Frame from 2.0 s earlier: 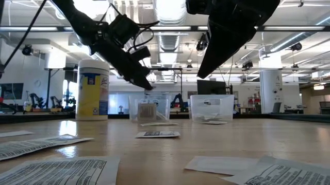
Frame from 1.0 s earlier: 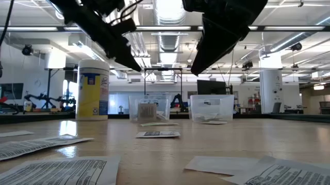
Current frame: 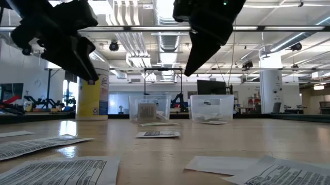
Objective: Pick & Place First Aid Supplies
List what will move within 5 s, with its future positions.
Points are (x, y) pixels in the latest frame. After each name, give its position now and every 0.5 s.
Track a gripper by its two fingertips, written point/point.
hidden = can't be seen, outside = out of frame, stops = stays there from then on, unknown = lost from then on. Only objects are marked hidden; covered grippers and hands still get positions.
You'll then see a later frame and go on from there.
pale wrapped bandage: (159, 124) (159, 124) (159, 124) (159, 124) (161, 123) (162, 122) (163, 122) (174, 87) (185, 62) (197, 80) (210, 98)
robot's left gripper: (97, 79)/(91, 79) (100, 74)/(96, 75) (108, 56)/(104, 56) (103, 64)/(100, 65) stops
robot's right gripper: (188, 75)/(189, 74) (177, 90)/(177, 88) (168, 99)/(169, 98) (165, 118)/(167, 115) (168, 126)/(170, 124) (172, 132)/(173, 131) (175, 122)/(175, 122) (182, 95)/(182, 95) (192, 59)/(192, 59) (208, 75)/(208, 75) (212, 96)/(212, 96)

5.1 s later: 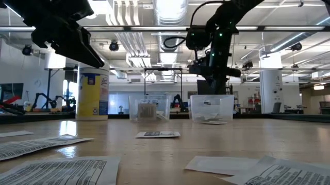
pale wrapped bandage: (213, 102) (211, 114) stops
small wipe packet: (62, 138) (62, 138) (62, 138) (62, 138) (62, 138) (62, 138) (61, 138) (77, 134) (89, 130) stops
large printed packet: (34, 146) (34, 146) (34, 146) (34, 146) (34, 146) (34, 146) (32, 145) (59, 140) (87, 134) stops
robot's left gripper: (103, 64)/(100, 66) (103, 64)/(100, 66) (103, 64)/(101, 65) (100, 67)/(97, 65) (78, 83)/(65, 77) (73, 111)/(58, 106) (68, 140)/(46, 139) (81, 141)/(69, 146) (87, 139)/(81, 143) (84, 144)/(83, 144) (92, 129)/(92, 129)
robot's right gripper: (212, 98)/(212, 98) (212, 100)/(214, 100) (210, 87)/(215, 87) (212, 73)/(215, 73) (215, 66)/(216, 67) stops

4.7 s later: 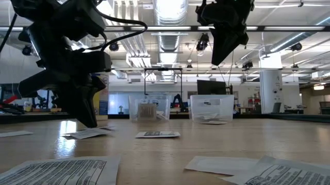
small wipe packet: (94, 128) (89, 128) (88, 128) (89, 128) (91, 128) (94, 128) (78, 128) (53, 131) stops
robot's left gripper: (84, 144)/(84, 144) (100, 109)/(99, 109) (100, 113)/(91, 116) (100, 131)/(92, 132) (85, 149)/(79, 151) (82, 146)/(82, 146) (88, 129)/(88, 129) (85, 111)/(82, 110) (51, 116)/(35, 113) (52, 131)/(37, 132) (44, 148)/(33, 154)
robot's right gripper: (215, 64)/(216, 65) (215, 64)/(216, 65) (215, 64)/(216, 64) (214, 64)/(215, 64) (213, 64)/(215, 64) (213, 64)/(215, 64) (213, 63)/(215, 64) (219, 57)/(220, 58) (224, 65)/(225, 66) stops

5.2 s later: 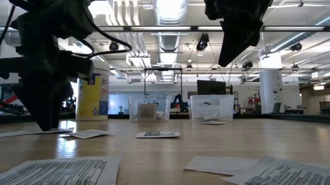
small wipe packet: (54, 131) (63, 126) (84, 110) (116, 83) (137, 74) (141, 85) (145, 97) hidden hidden hidden hidden
robot's left gripper: (46, 146)/(37, 152) (52, 146)/(52, 147) (77, 120)/(77, 120) (111, 83)/(111, 83) (141, 66)/(141, 66) (146, 85)/(146, 85) (147, 93)/(147, 93) (144, 85)/(148, 86) (129, 66)/(131, 66) (105, 61)/(102, 59) (73, 75)/(65, 71)
robot's right gripper: (222, 65)/(223, 65) (221, 64)/(222, 65) (221, 64)/(222, 65) (221, 64)/(222, 65) (220, 64)/(221, 65) (218, 63)/(219, 64) (220, 66)/(221, 66) (230, 80)/(231, 80) (222, 76)/(224, 77) (247, 84)/(252, 86) (218, 85)/(224, 86)

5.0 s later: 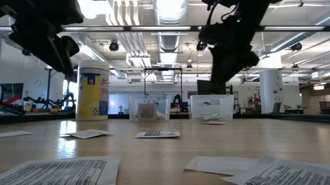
small wipe packet: (213, 123) (213, 123) (213, 123) (213, 123) (213, 116) (214, 107) (212, 85) (194, 47) (170, 43) (159, 71) hidden
robot's left gripper: (72, 75)/(64, 71) (61, 77)/(51, 74) (59, 83)/(48, 80) stops
robot's right gripper: (215, 84)/(221, 86) (206, 105)/(212, 104) (208, 117)/(214, 115) (214, 133)/(220, 130) (218, 134)/(220, 133) (221, 123)/(221, 123) (212, 83)/(212, 83) (197, 45)/(197, 45) (168, 44)/(168, 44) (156, 75)/(156, 75) (156, 91)/(157, 92)

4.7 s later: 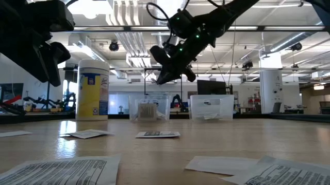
white wrapped bandage: (10, 134) (10, 134) (10, 134) (10, 134) (10, 134) (10, 134) (10, 133) (9, 131) (8, 128) (13, 125) (39, 108)
robot's left gripper: (57, 84)/(47, 81) (55, 85)/(45, 82) (47, 79)/(37, 73) outside outside outside outside outside outside outside (30, 107)/(30, 107)
robot's right gripper: (157, 84)/(157, 84) (154, 93)/(157, 94) (163, 71)/(168, 73) (162, 52)/(166, 55) (165, 51)/(168, 53) (166, 43)/(168, 45) (166, 42)/(169, 45) (167, 43)/(168, 45) (167, 43)/(168, 45) (168, 42)/(169, 44) (175, 25)/(177, 28)

